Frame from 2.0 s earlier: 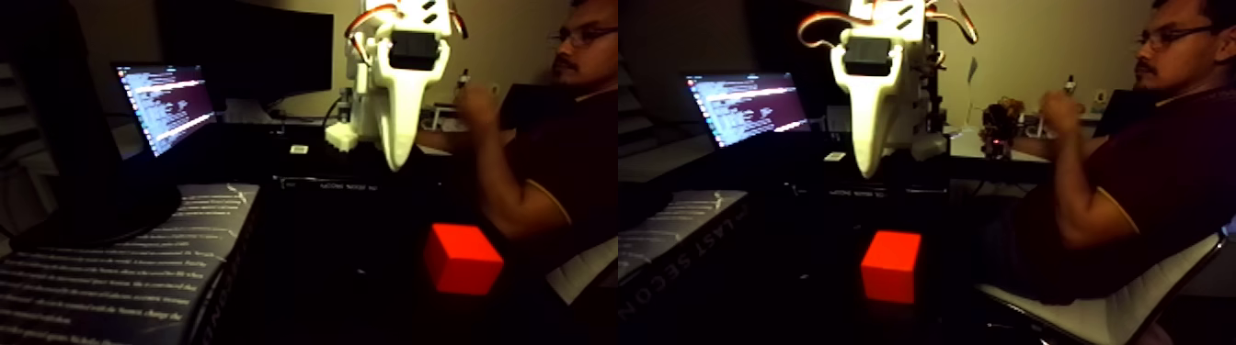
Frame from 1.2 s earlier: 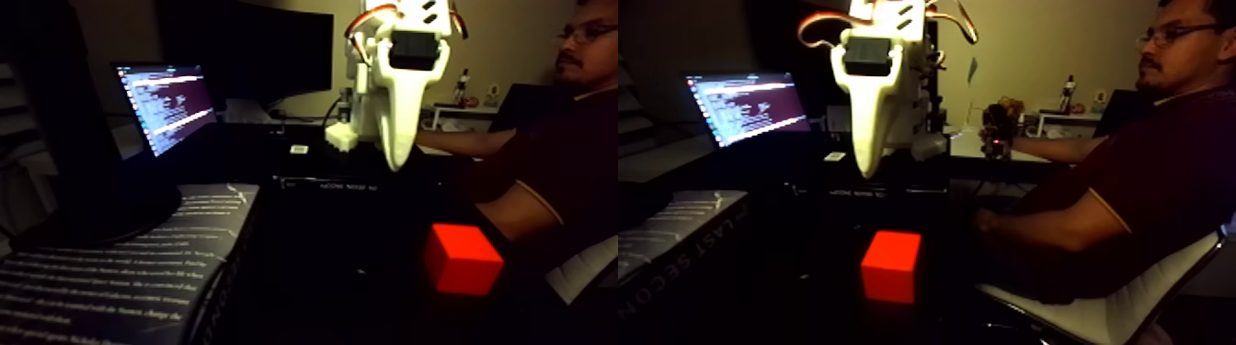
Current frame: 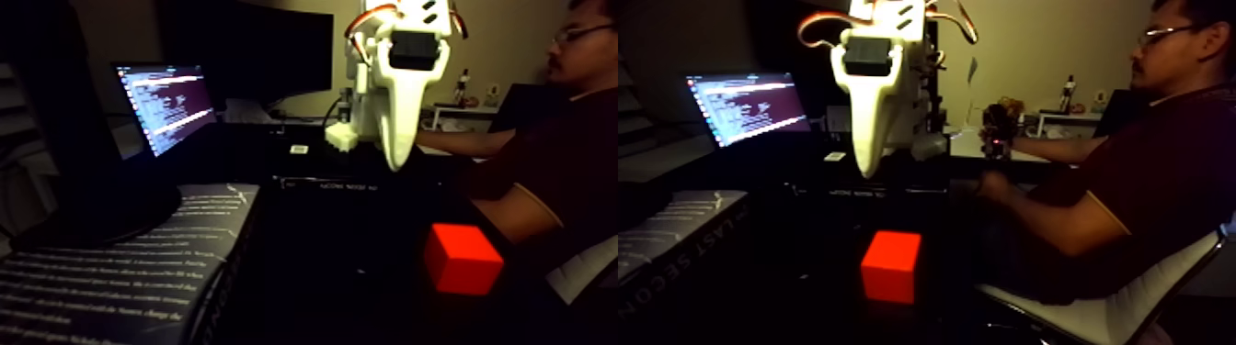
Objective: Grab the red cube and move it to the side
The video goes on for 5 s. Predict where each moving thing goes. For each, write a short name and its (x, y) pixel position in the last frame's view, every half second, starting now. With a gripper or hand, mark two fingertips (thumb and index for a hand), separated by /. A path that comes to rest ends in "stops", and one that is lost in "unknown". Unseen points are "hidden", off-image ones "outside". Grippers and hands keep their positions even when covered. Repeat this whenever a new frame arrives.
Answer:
white robot gripper: (396, 170)/(390, 156) (396, 170)/(390, 156) (396, 170)/(390, 156) (396, 170)/(390, 156) (396, 170)/(390, 156) (402, 163)/(394, 156) (410, 154)/(398, 156) (410, 146)/(394, 152) (383, 159)/(375, 155) (358, 174)/(359, 164) (377, 193)/(369, 174)
person's hand: (421, 177)/(409, 181) (411, 147)/(400, 151) (406, 133)/(394, 137) (407, 139)/(395, 141) (406, 136)/(394, 138) (408, 131)/(396, 133) (410, 127)/(399, 129) (411, 117)/(399, 119) (410, 101)/(398, 103) (408, 91)/(397, 93) (406, 90)/(395, 92)

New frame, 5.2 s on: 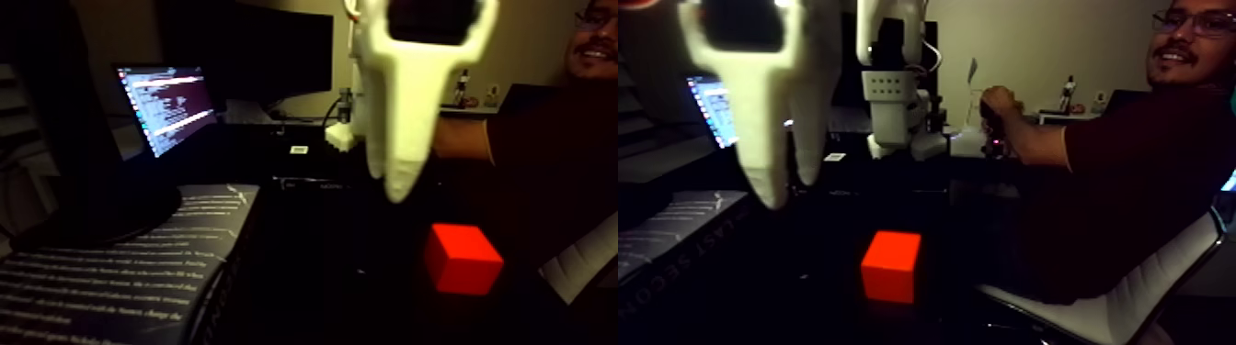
white robot gripper: (396, 200)/(379, 177) (475, 229)/(426, 194) (484, 246)/(430, 195) (457, 252)/(412, 188) (462, 278)/(399, 191) (475, 280)/(403, 190) (485, 273)/(410, 188) (484, 267)/(410, 185) (469, 282)/(405, 197) (455, 298)/(399, 208) (498, 303)/(418, 212)

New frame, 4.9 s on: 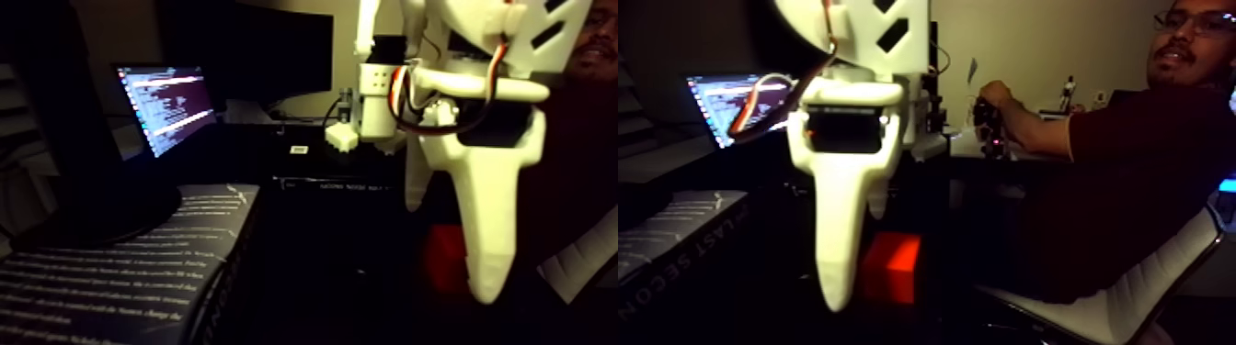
red cube: (463, 258) (463, 258) (463, 258) (463, 258) (463, 258) (455, 247) (452, 227) (402, 190) (317, 141) (209, 166) (197, 212)
white robot gripper: (485, 301)/(413, 210) (552, 314)/(436, 218) (529, 320)/(431, 225) (517, 319)/(430, 229) (505, 318)/(429, 232) (472, 289)/(428, 230) (457, 258)/(429, 216) (402, 217)/(390, 186) (307, 160)/(322, 150) (172, 189)/(224, 166) (170, 243)/(212, 199)

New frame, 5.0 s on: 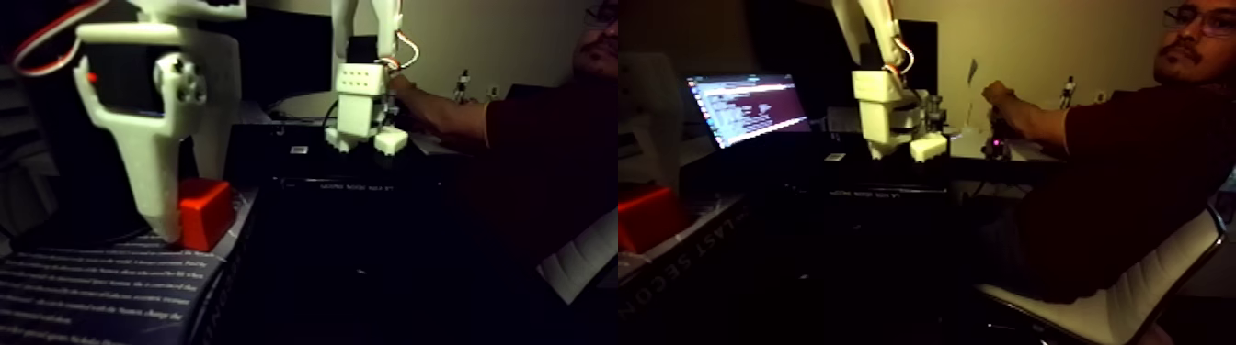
white robot gripper: (170, 243)/(212, 199) (131, 256)/(207, 197) (133, 242)/(223, 181) (227, 166)/(273, 125) (373, 73)/(345, 59) (430, 98)/(415, 102) (414, 157)/(404, 147) (403, 168)/(395, 154) stops
person's hand: (402, 79)/(390, 87) (402, 79)/(390, 87) (402, 79)/(390, 85) (405, 85)/(393, 90) (410, 96)/(399, 99) (411, 119)/(399, 121) (409, 131)/(398, 133) (407, 137)/(396, 139) (402, 142)/(390, 144) (397, 147)/(384, 149) (392, 150)/(379, 152)

